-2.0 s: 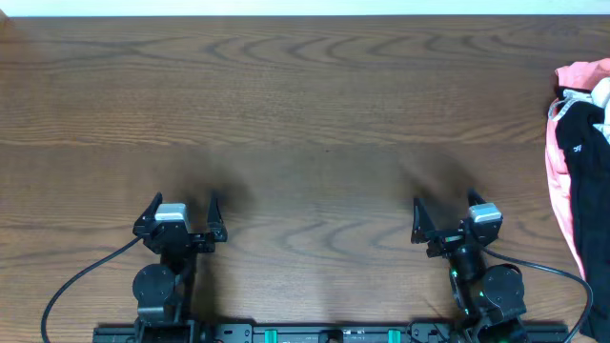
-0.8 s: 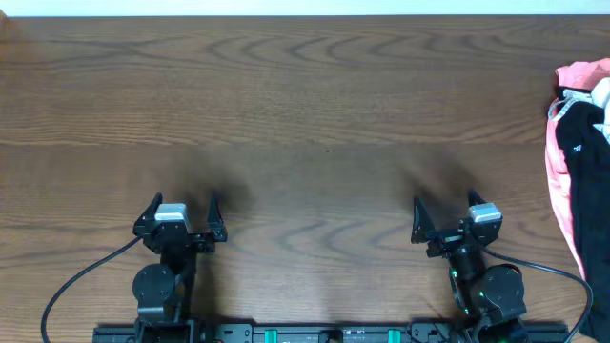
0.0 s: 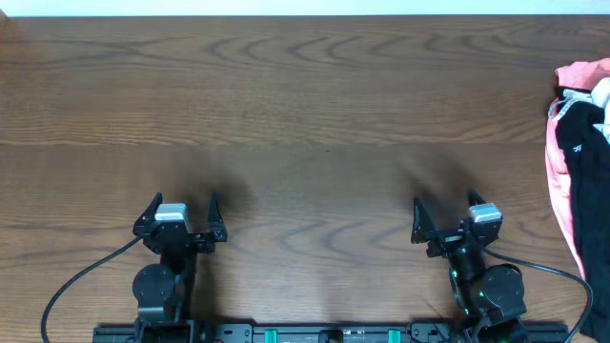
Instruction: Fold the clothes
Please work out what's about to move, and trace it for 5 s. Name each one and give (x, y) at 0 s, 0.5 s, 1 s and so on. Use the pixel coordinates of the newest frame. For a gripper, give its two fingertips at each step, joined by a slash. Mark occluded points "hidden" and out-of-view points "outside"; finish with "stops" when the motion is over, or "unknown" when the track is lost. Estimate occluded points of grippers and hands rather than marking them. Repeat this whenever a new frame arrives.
robot's right gripper: (418, 198)/(466, 190) (418, 198)/(466, 190) (418, 198)/(466, 190) (421, 194)/(471, 185) (458, 185)/(514, 181) (512, 134)/(584, 150) (585, 95)/outside (588, 86)/outside outside outside (600, 102)/outside

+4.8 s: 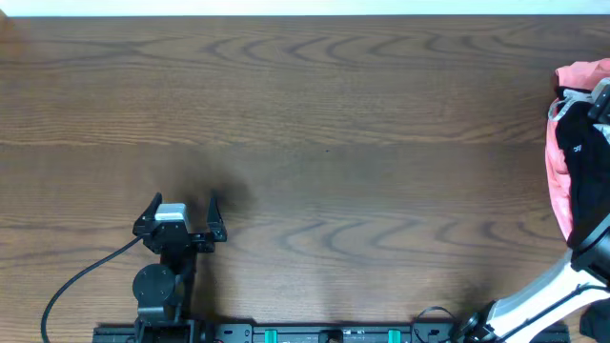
white t-shirt: (604, 109) (604, 109) (604, 109) (604, 109) (596, 117) (575, 138) (540, 151) (481, 154) (434, 155) (417, 151) (417, 151)
robot's right gripper: (607, 99)/outside (597, 104)/outside (606, 96)/outside (608, 103)/outside outside outside (495, 41)/(495, 41) (361, 57)/(361, 57) (269, 84)/(269, 84) (259, 84)/(259, 84) (259, 83)/(259, 83)

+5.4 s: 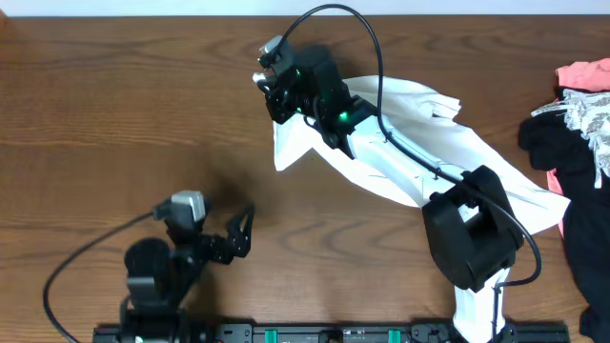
white t-shirt: (417, 151) (413, 149) (409, 148) (408, 148) (406, 147) (406, 147) (396, 148) (383, 151) (379, 154) (374, 158) (372, 161)
robot's left gripper: (210, 199)/(251, 206) (247, 180)/(286, 185) (249, 163)/(288, 166) (253, 152)/(279, 154) (254, 143)/(279, 146) (267, 146)/(268, 146) (262, 153)/(263, 153) (246, 173)/(247, 173) (219, 197)/(220, 197) (213, 213)/(213, 212) (214, 239)/(214, 238)
robot's right gripper: (258, 83)/(258, 83) (256, 78)/(256, 78) (253, 75)/(253, 75) (252, 76)/(252, 76) (251, 73)/(251, 73) (251, 74)/(251, 74) (251, 74)/(252, 73) (256, 75)/(277, 60) (350, 85)/(375, 80) (388, 129)/(410, 126) (401, 147)/(421, 145)

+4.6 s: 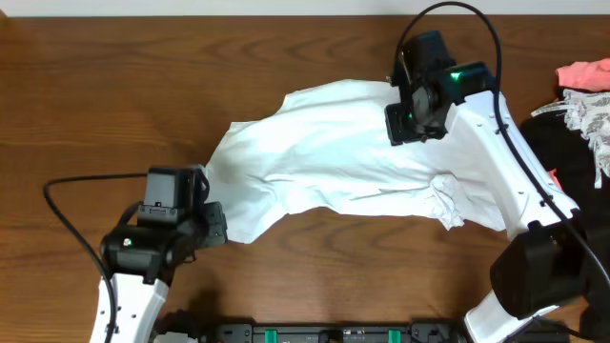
white t-shirt: (374, 159) (372, 161) (370, 164) (368, 166) (368, 166) (366, 159) (362, 150) (355, 140) (348, 131) stops
robot's left gripper: (213, 219)/(214, 219) (214, 241)/(215, 241) (214, 246)/(215, 245) (214, 240)/(215, 240) (215, 236)/(216, 236) (217, 220)/(218, 220) (220, 204)/(221, 203) (227, 184)/(228, 183) (227, 180)/(228, 180) (223, 185)/(231, 183) (223, 190)/(230, 188)
robot's right gripper: (391, 134)/(412, 131) (405, 151)/(426, 148) (430, 167)/(432, 167) (446, 153)/(446, 153) (438, 157)/(438, 157) (429, 116)/(429, 116) (422, 95)/(422, 95) (404, 74)/(404, 74) (370, 58)/(386, 52) (412, 64)/(437, 66) (456, 111)/(469, 116)

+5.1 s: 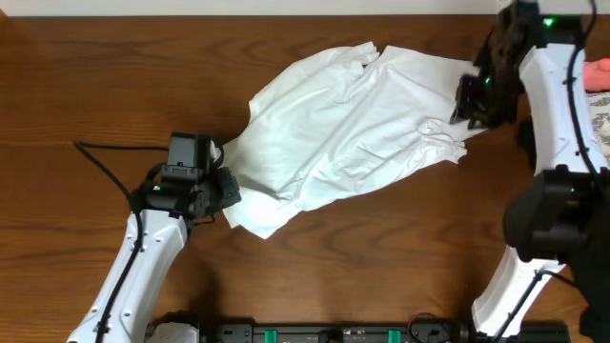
white t-shirt: (347, 131) (347, 131) (348, 132) (353, 135) (363, 141) (368, 144) (376, 150) (383, 155) stops
robot's left gripper: (224, 190)/(229, 189) (224, 191)/(229, 189) (224, 191)/(229, 189) (225, 191)/(228, 189) (229, 202)/(233, 200) (261, 221)/(262, 220) (270, 227)/(271, 227) (271, 224)/(272, 224) (278, 192)/(286, 192) (285, 145)/(286, 145) (287, 114)/(288, 115)
robot's right gripper: (453, 122)/(467, 127) (445, 148)/(461, 151) (451, 153)/(451, 153) (480, 167)/(480, 167) (495, 192)/(495, 192) (482, 212)/(482, 212) (504, 239)/(504, 239) (505, 231)/(533, 246) (491, 168)/(532, 185) (431, 155)/(465, 158) (412, 167)/(456, 168)

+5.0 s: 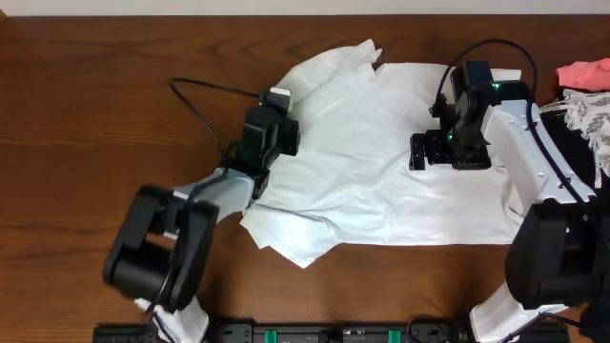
white t-shirt: (382, 155) (382, 155) (382, 155) (382, 155) (382, 155) (374, 152) (349, 145) (343, 144) stops
robot's left gripper: (287, 114)/(288, 115) (281, 67)/(282, 68) (291, 90)/(291, 90) (291, 99)/(292, 99) (283, 99)/(284, 100) (262, 97)/(263, 97) (225, 97)/(226, 97) (202, 84)/(212, 82) (244, 143)/(257, 140) (244, 170)/(258, 168) (244, 168)/(257, 166)
robot's right gripper: (412, 167)/(456, 168) (412, 168)/(456, 169) (412, 168)/(456, 169) (412, 168)/(456, 169) (412, 168)/(456, 169) (412, 168)/(456, 169) (412, 168)/(456, 169) (412, 168)/(456, 169) (412, 162)/(456, 163) (476, 153)/(511, 177) (515, 163)/(551, 192)

